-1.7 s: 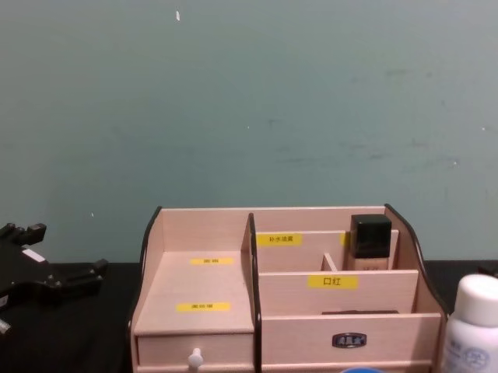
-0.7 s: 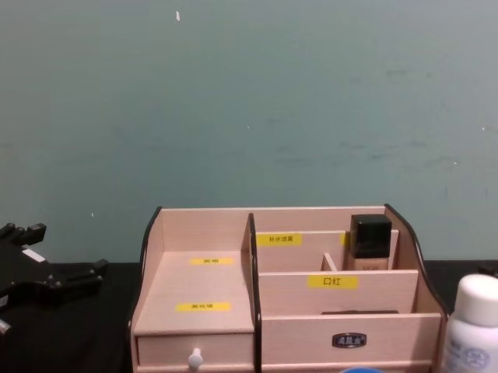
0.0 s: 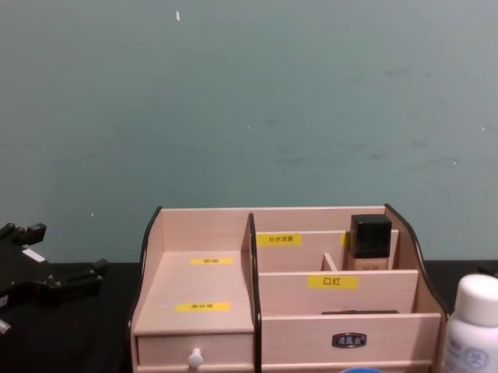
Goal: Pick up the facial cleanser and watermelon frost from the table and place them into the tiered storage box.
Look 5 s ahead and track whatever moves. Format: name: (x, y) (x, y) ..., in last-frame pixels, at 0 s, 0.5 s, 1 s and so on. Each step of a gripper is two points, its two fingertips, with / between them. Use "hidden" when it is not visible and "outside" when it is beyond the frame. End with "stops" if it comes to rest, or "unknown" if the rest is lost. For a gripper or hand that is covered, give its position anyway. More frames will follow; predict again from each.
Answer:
white spray bottle: (470, 367) (470, 367) (470, 367) (470, 367) (470, 367) (470, 367) (470, 367) (470, 365) (455, 335) (428, 287) (401, 238)
robot's right gripper: (487, 271)/outside outside outside (480, 301)/outside (467, 347)/outside (445, 353)/(494, 323) (432, 352)/(481, 322) (437, 348)/(476, 324) (442, 344)/(472, 327) (438, 315)/(467, 299) (392, 227)/(421, 213)

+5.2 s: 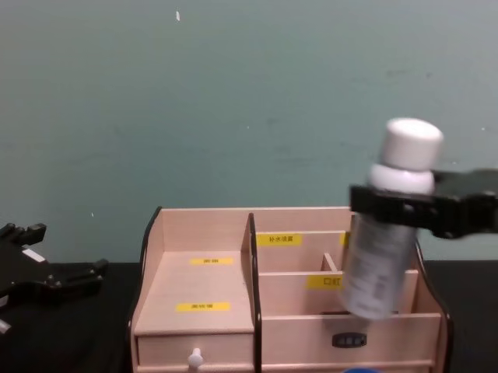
white spray bottle: (391, 218) (333, 194) (314, 184) (309, 189) (305, 198) (302, 208) (301, 227) (300, 235) (300, 239) (300, 244) (300, 244)
robot's right gripper: (355, 197)/(384, 182) (296, 172)/(326, 159) (289, 163)/(318, 153) (281, 172)/(309, 162) (279, 177)/(307, 167) (276, 193)/(304, 183) (275, 212)/(301, 201) (274, 217)/(301, 205) (267, 219)/(311, 200) (280, 186)/(326, 171) (307, 216)/(364, 205)

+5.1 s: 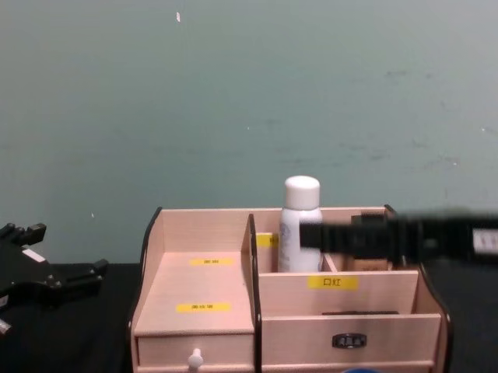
clear jar with blue lid: (360, 371) (360, 371) (360, 371) (360, 371) (360, 371) (360, 371) (360, 371) (358, 371) (358, 371) (335, 353) (268, 301)
robot's right gripper: (307, 241)/(367, 228) (360, 370)/(428, 339) outside outside outside outside outside outside outside (328, 371)/(372, 347) (243, 280)/(290, 257)

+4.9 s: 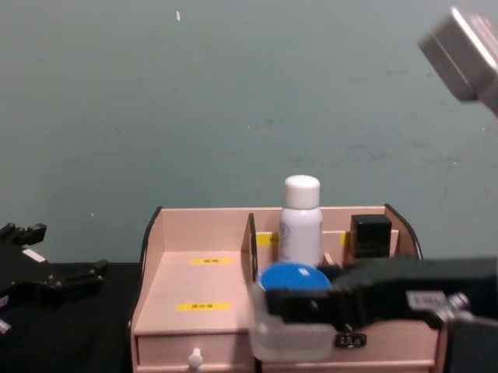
clear jar with blue lid: (293, 313) (225, 280) (210, 271) (206, 260) (205, 270) (205, 273) (205, 276) stops
robot's right gripper: (276, 301)/(321, 278) (194, 268)/(242, 244) (187, 256)/(232, 235) (188, 247)/(231, 228) (188, 257)/(231, 238) (187, 263)/(232, 243) (187, 239)/(247, 212) (244, 148)/(310, 127) (406, 122)/(475, 109) (495, 159)/outside outside

